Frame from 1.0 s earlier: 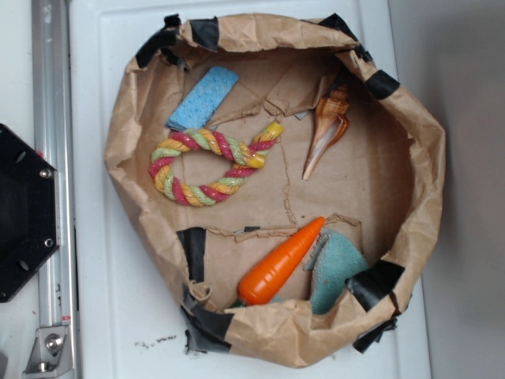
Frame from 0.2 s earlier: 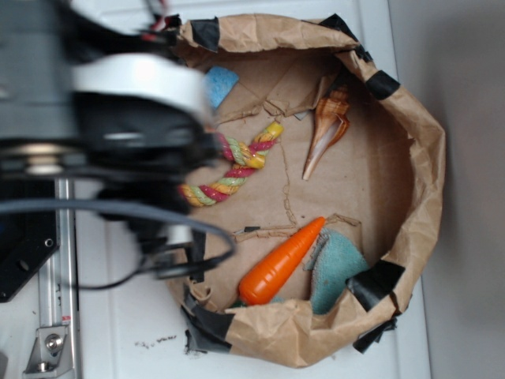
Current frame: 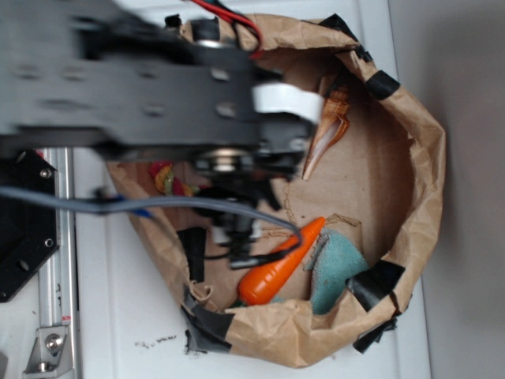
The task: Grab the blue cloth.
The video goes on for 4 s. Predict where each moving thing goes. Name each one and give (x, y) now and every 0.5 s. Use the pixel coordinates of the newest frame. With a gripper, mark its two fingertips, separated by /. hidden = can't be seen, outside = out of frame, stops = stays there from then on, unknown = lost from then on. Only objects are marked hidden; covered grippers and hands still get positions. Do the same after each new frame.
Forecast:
blue-green cloth: (333, 276) (332, 278) (328, 284) (330, 288) (333, 289) (336, 292) (338, 292) (326, 259) (320, 191)
orange toy carrot: (279, 264) (279, 264) (279, 264) (279, 264) (279, 264) (281, 264) (282, 264) (264, 264) (263, 264)
black robot gripper: (211, 204)/(272, 201) (250, 241)/(304, 246) (270, 262)/(320, 272) (294, 265)/(339, 279) (304, 265)/(343, 283) (312, 272)/(341, 292) (320, 272)/(331, 291) (306, 245)/(317, 252) (290, 189)/(303, 194)

